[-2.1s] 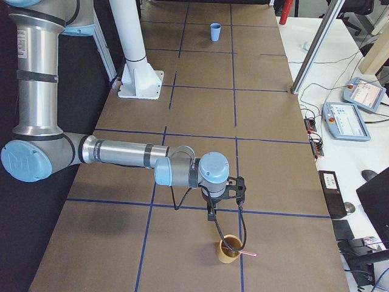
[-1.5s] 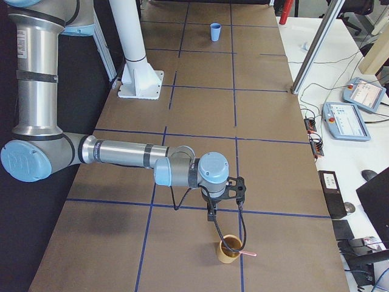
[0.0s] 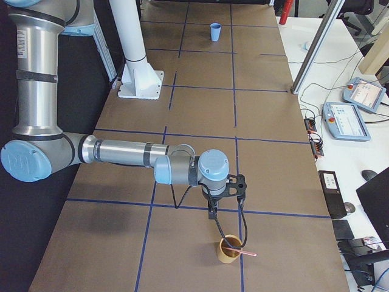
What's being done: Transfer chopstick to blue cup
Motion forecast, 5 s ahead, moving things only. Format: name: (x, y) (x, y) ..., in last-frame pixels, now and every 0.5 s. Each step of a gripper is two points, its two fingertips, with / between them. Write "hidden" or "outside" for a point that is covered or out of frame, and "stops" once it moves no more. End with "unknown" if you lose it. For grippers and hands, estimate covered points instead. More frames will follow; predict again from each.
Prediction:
blue cup: (215, 32) (215, 32) (215, 32) (215, 32) (215, 32) (215, 32) (216, 31) (216, 28) (216, 31) (215, 47) (214, 62)
robot's left gripper: outside/(217, 0) (213, 10)/(214, 14) (213, 16)/(214, 20) (215, 19)/(216, 24) (214, 21)/(215, 26) (213, 23)/(214, 28) (214, 25)/(214, 29) (214, 26)/(214, 27) (217, 20)/(217, 21) (215, 37)/(215, 37) (211, 61)/(211, 61)
robot's right gripper: (213, 191)/(213, 213) (213, 190)/(213, 213) (213, 191)/(213, 213) (213, 191)/(213, 213) (213, 191)/(213, 213) (213, 191)/(212, 213) (214, 190)/(213, 212) (214, 189)/(213, 212) (215, 187)/(214, 210) (217, 184)/(217, 206) (219, 178)/(219, 201)

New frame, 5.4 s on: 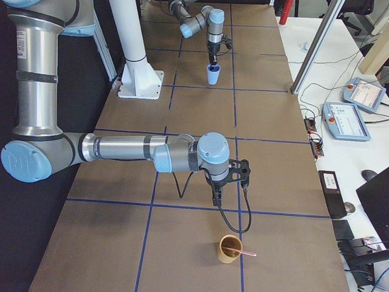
robot's left gripper: (211, 69)/(211, 70) (210, 73)/(210, 73) (210, 73)/(210, 75) (211, 65)/(213, 71) (210, 44)/(214, 50) (210, 30)/(213, 35) (208, 24)/(212, 30) stops
robot's right gripper: (219, 178)/(219, 200) (220, 178)/(219, 200) (220, 178)/(220, 200) (220, 178)/(220, 200) (215, 189)/(213, 212) (227, 211)/(227, 235) (240, 221)/(238, 246) (240, 229)/(238, 255) (249, 234)/(247, 260) (249, 237)/(245, 263) (248, 244)/(245, 265)

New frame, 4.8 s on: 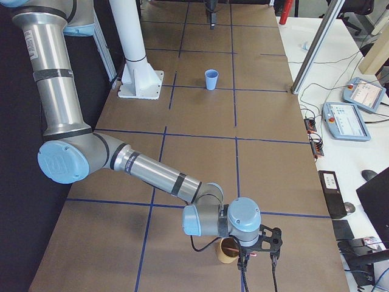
pink chopstick: (239, 251) (238, 253) (239, 252) (243, 246) (242, 236) (236, 198) (236, 121) (228, 97) (220, 74) (214, 54) (215, 56)
robot's left gripper: (208, 23)/(211, 29) (208, 23)/(211, 29) (208, 23)/(211, 29) (208, 22)/(211, 28) (207, 21)/(210, 26) (205, 19)/(208, 25) (209, 14)/(209, 20) (214, 1)/(212, 9) outside outside outside
robot's right gripper: (248, 241)/(244, 264) (250, 249)/(248, 264) (256, 252)/(256, 254) (266, 244)/(265, 246) (262, 239)/(262, 242) (259, 192)/(259, 195) (257, 111)/(257, 113) (249, 69)/(249, 70) (235, 53)/(235, 54) (223, 44)/(222, 45) (224, 46)/(224, 47)

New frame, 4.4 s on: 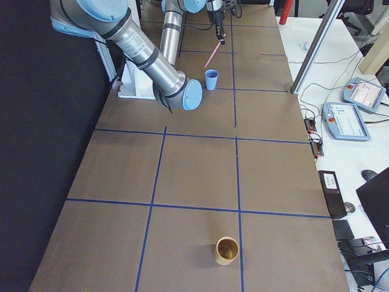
pink chopstick: (213, 54) (215, 56) (216, 58) (217, 61) (218, 64) (218, 68) stops
robot's right gripper: (223, 44)/(223, 45) (223, 46)/(223, 47) (225, 48)/(225, 49) (224, 52)/(224, 53) (221, 54)/(221, 56) (221, 48)/(221, 57) (228, 59)/(230, 70) (235, 92)/(241, 105) (231, 132)/(238, 148) (227, 163)/(231, 183) (218, 180)/(219, 202)

